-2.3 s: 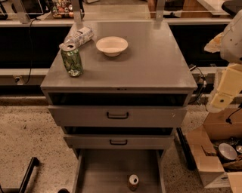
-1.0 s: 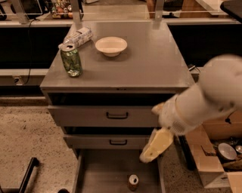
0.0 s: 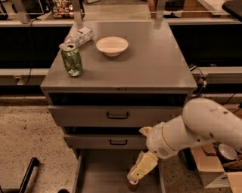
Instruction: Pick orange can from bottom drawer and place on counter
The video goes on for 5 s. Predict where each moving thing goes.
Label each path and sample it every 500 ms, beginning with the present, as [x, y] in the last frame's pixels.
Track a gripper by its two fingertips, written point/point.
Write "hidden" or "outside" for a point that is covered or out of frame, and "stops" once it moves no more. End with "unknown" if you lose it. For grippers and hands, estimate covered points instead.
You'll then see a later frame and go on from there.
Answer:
robot gripper: [140, 130]/[130, 178] [155, 140]/[144, 187] [159, 145]/[149, 191] [167, 142]/[153, 183] [167, 142]/[154, 181] [163, 145]/[152, 183] [155, 149]/[148, 187] [148, 163]/[143, 191] [144, 166]/[140, 191] [144, 164]/[138, 191] [142, 164]/[135, 191]

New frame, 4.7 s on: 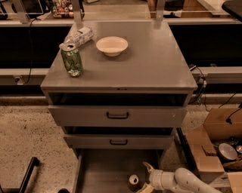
orange can: [133, 182] [133, 182] [133, 182] [133, 182] [133, 182] [133, 182] [133, 182] [134, 177] [139, 168] [150, 153] [161, 140]
robot gripper: [144, 163]/[137, 191] [141, 164]/[134, 191] [137, 167]/[130, 191] [133, 170]/[127, 190] [133, 170]/[127, 190] [133, 172]/[127, 189] [131, 174]/[127, 185] [132, 168]/[129, 180] [137, 160]/[134, 173] [147, 144]/[146, 158] [157, 131]/[157, 145]

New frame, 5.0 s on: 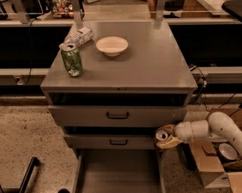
orange can: [161, 140] [161, 142] [162, 144] [162, 132] [162, 103] [157, 93] [152, 90] [152, 90] [152, 90] [152, 93] [150, 98]
robot gripper: [157, 131]/[157, 145] [157, 133]/[158, 148] [157, 135]/[158, 150] [156, 122]/[158, 139] [155, 93]/[158, 110] [151, 80]/[157, 96] [146, 74]/[154, 86] [146, 74]/[154, 86] [146, 74]/[154, 86] [143, 76]/[149, 90] [140, 82]/[144, 98]

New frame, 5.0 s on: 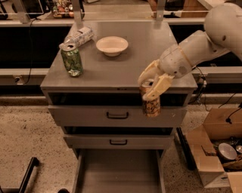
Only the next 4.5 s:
orange can: [150, 98] [149, 95] [149, 88] [150, 80] [151, 74] [152, 70] [154, 67] [154, 64] [150, 62] [148, 62]
robot gripper: [140, 82]/[144, 98] [138, 80]/[144, 96] [138, 72]/[144, 89] [139, 63]/[145, 81] [141, 57]/[147, 75] [143, 54]/[147, 71] [146, 51]/[148, 68] [148, 47]/[149, 63] [150, 38]/[150, 67] [152, 31]/[153, 72]

